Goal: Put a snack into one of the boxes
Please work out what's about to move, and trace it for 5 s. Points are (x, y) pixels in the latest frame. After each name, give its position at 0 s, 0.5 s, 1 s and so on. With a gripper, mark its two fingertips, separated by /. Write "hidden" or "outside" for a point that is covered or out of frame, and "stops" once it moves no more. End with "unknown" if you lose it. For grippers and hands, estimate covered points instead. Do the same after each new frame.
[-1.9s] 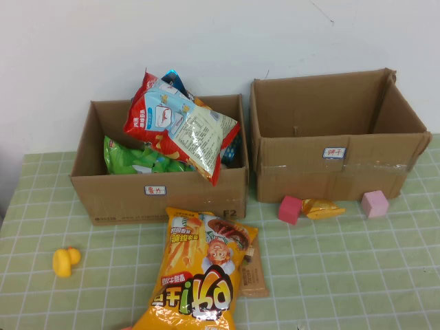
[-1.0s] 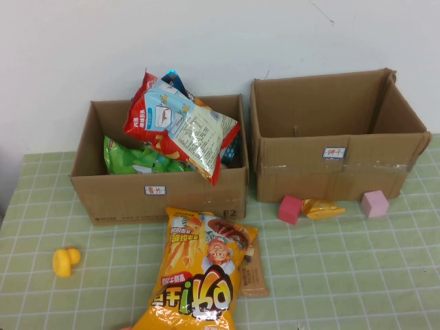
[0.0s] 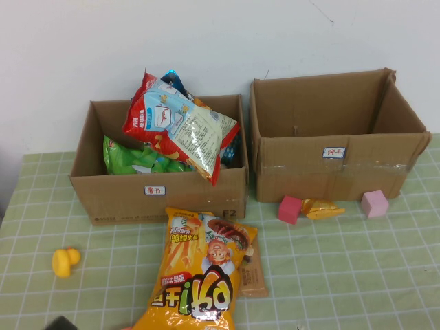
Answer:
orange chip bag: (197, 274) (197, 274) (197, 274) (197, 274) (197, 274) (198, 276) (196, 212) (146, 82) (133, 70) (124, 93) (114, 116)
red and light blue snack bag: (180, 126) (180, 126) (180, 126) (180, 126) (180, 126) (180, 126) (180, 126) (180, 126) (185, 133) (184, 137) (182, 140)
robot's left gripper: (58, 322)/(58, 322) (23, 327)/(23, 327) (69, 305)/(69, 305) (142, 274)/(180, 297) (170, 263)/(207, 282) (186, 276)/(199, 282) (184, 224)/(191, 229) (124, 66)/(134, 72) (120, 79)/(127, 80) (111, 129)/(115, 129) (117, 152)/(119, 153)

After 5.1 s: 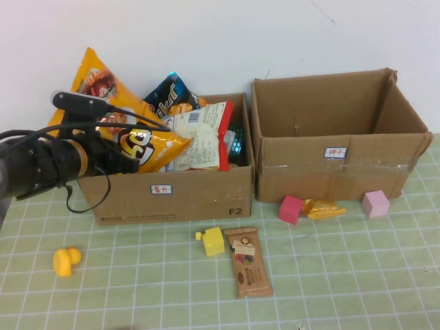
orange chip bag: (112, 120) (133, 112) (113, 122) stops
brown snack bar: (249, 263) (249, 263) (249, 263) (249, 263) (249, 263) (249, 263) (249, 263) (249, 263) (249, 251) (263, 195) (283, 140)
robot's left gripper: (121, 151)/(123, 151) (115, 120)/(144, 126) (140, 69)/(144, 70) (223, 108)/(223, 108) (140, 186)/(140, 186) (209, 237)/(214, 240) (238, 246)/(277, 262) (230, 262)/(269, 271) (236, 272)/(269, 277) (227, 250)/(249, 266) (266, 119)/(294, 134)

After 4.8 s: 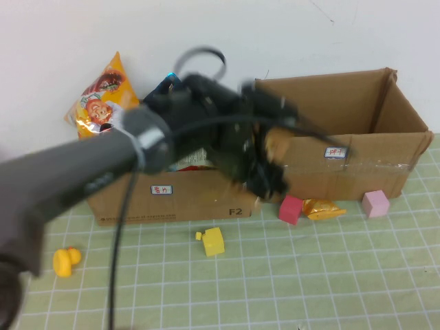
brown snack bar: (271, 162) (301, 106) (311, 93) (301, 118) hidden hidden hidden hidden hidden hidden hidden
robot's left gripper: (246, 168)/(271, 184) (285, 100)/(313, 114) (311, 88)/(337, 100) (291, 106)/(318, 117) (274, 58)/(275, 59) (219, 120)/(219, 120) (117, 230)/(117, 230) (42, 210)/(42, 210) outside outside outside

